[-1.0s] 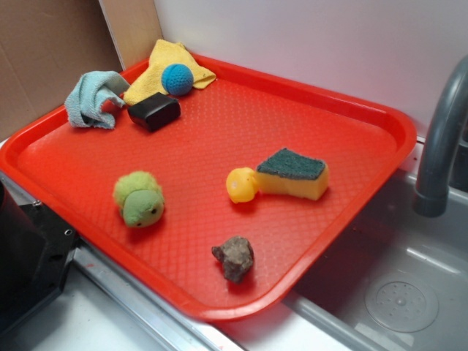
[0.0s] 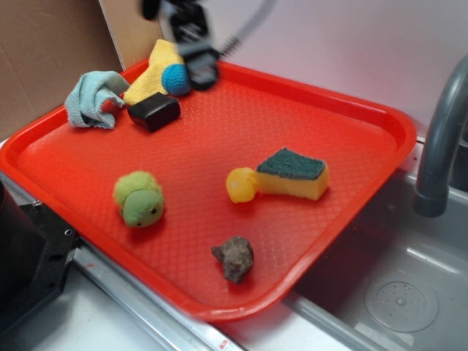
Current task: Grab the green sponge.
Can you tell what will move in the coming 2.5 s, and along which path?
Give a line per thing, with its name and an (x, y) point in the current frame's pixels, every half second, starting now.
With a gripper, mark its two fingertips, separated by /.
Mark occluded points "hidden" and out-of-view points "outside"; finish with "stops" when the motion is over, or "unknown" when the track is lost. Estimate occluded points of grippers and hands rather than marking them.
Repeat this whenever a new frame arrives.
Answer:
green and yellow sponge: (292, 174) (292, 174) (292, 174) (295, 177) (292, 176) (242, 109)
robot's right gripper: (208, 52)/(219, 85) (308, 118)/(297, 158) (297, 145)/(278, 189) (303, 163)/(286, 206) (305, 175)/(293, 207) (251, 112)/(245, 139)

